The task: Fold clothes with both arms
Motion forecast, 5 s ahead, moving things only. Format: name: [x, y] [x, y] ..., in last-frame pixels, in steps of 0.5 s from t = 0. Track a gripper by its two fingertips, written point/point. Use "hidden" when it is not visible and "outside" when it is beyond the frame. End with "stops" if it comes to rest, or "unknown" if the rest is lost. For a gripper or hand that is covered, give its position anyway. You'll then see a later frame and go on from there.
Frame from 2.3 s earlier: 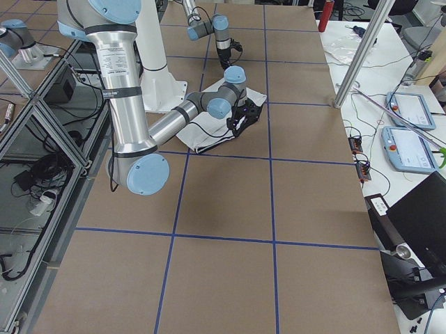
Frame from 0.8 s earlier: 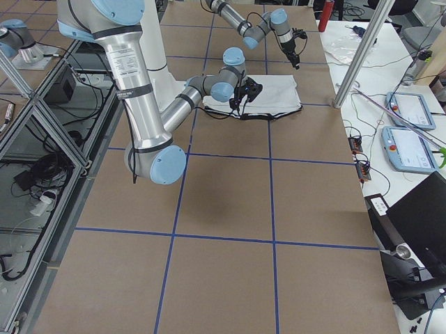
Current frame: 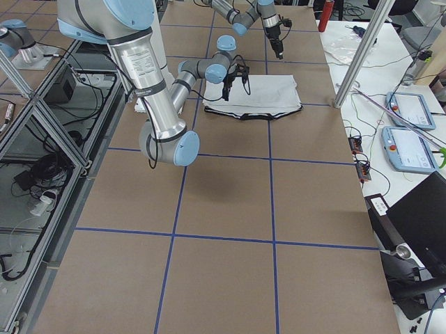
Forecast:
robot's left gripper: [278, 58]/[281, 60] [276, 57]/[279, 59] [274, 57]/[276, 59] [273, 57]/[276, 59] [273, 55]/[276, 57] [271, 54]/[274, 55] [271, 53]/[274, 55] [270, 51]/[272, 53] stops
robot's right gripper: [230, 87]/[227, 100] [227, 91]/[229, 101] [223, 97]/[226, 104] [217, 101]/[222, 107] [216, 110]/[221, 116] [213, 119]/[219, 125] [216, 112]/[221, 119] [227, 102]/[233, 110] [239, 105]/[244, 113] [250, 115]/[255, 123] [252, 111]/[256, 120]

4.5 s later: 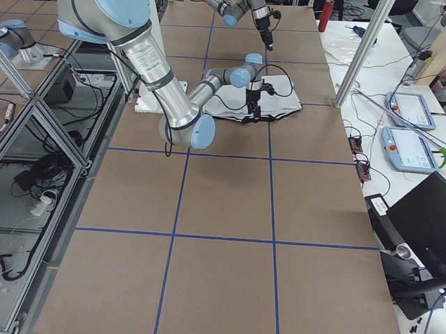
robot's left gripper: [268, 50]/[271, 51] [269, 50]/[271, 51] [268, 50]/[271, 51] [268, 50]/[271, 51] [268, 50]/[271, 52] [268, 50]/[271, 52] [268, 50]/[271, 51] [268, 49]/[271, 51] [268, 48]/[270, 49] [264, 46]/[267, 47] [244, 45]/[247, 44]
robot's right gripper: [250, 115]/[256, 124] [252, 110]/[255, 119] [242, 98]/[239, 108] [231, 95]/[222, 105] [223, 99]/[213, 109] [216, 102]/[206, 112] [213, 105]/[203, 114] [212, 107]/[203, 115] [208, 111]/[207, 112] [206, 105]/[206, 105] [200, 102]/[200, 103]

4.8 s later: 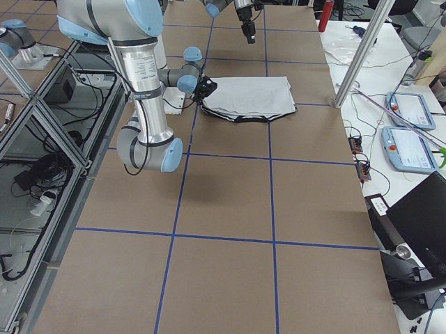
grey shirt with black trim: [247, 98] [245, 98] [243, 99] [241, 99] [241, 99] [241, 99] [241, 99] [240, 99] [238, 98] [236, 97] [242, 98]
robot's left gripper: [251, 44]/[254, 44] [228, 51]/[233, 51] [204, 67]/[209, 69] [198, 75]/[202, 78] [197, 76]/[202, 79] [196, 76]/[200, 79] [194, 78]/[197, 80] [196, 78]/[196, 78] [193, 69]/[193, 69] [197, 60]/[197, 60] [220, 57]/[220, 57]
robot's right gripper: [203, 103]/[202, 104] [197, 100]/[196, 101] [194, 100]/[194, 101] [194, 100]/[193, 101] [194, 100]/[194, 101] [194, 100]/[194, 101] [194, 100]/[194, 101] [195, 100]/[194, 101] [191, 104]/[191, 105] [199, 94]/[198, 95] [232, 87]/[231, 88]

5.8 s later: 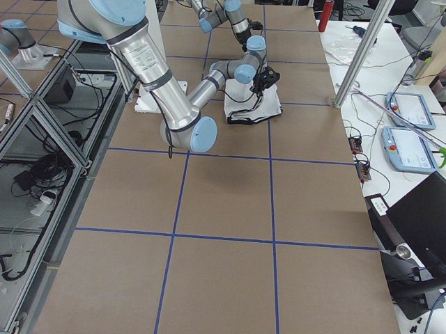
robot's left gripper: [254, 63]/[254, 63] [266, 69]/[266, 69] [282, 60]/[285, 62] [283, 43]/[285, 48] [283, 16]/[279, 22] outside/[277, 1] outside outside outside outside outside
robot's right gripper: [261, 94]/[261, 95] [272, 97]/[269, 100] [299, 107]/[292, 119] [307, 133]/[304, 147] [311, 167]/[316, 185] [286, 186]/[292, 208] [266, 200]/[270, 222] [264, 200]/[268, 223] [264, 197]/[267, 219] [260, 196]/[263, 219] [250, 202]/[251, 225]

